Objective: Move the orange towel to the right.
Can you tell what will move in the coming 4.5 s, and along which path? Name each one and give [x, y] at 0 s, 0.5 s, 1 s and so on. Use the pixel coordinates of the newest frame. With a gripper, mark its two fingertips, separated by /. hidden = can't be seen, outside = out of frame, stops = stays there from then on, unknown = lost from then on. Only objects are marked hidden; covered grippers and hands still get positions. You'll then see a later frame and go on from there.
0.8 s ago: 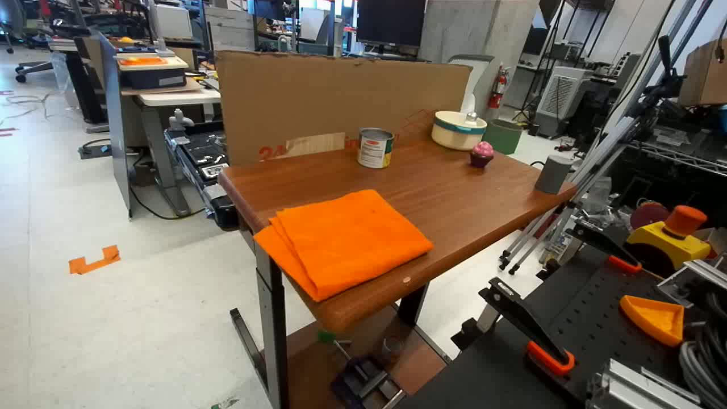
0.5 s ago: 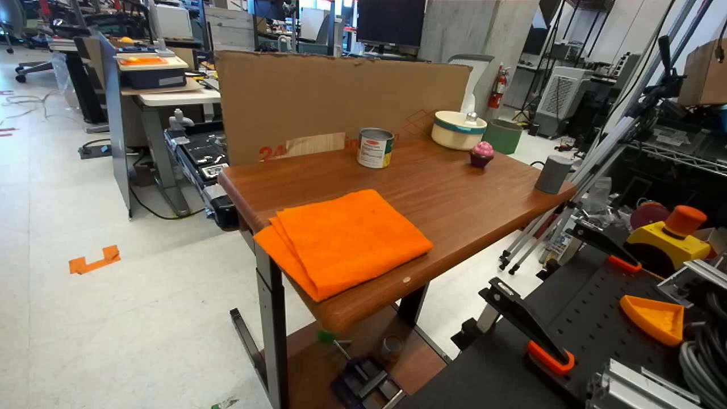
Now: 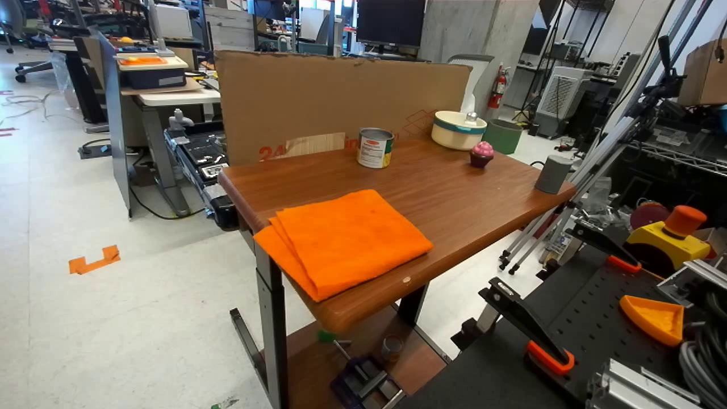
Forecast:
orange folded towel: [342, 241] [342, 241] [342, 241] [342, 241] [342, 236] [351, 225] [397, 197] [441, 195] [458, 192] [459, 194]
gripper: outside [464, 70]/[407, 72] [434, 157]/[384, 175] [413, 201]/[362, 224] [381, 220]/[327, 238] [380, 218]/[330, 232] [424, 202]/[379, 213] [466, 195]/[421, 212] [477, 188]/[435, 208] [482, 183]/[443, 206]

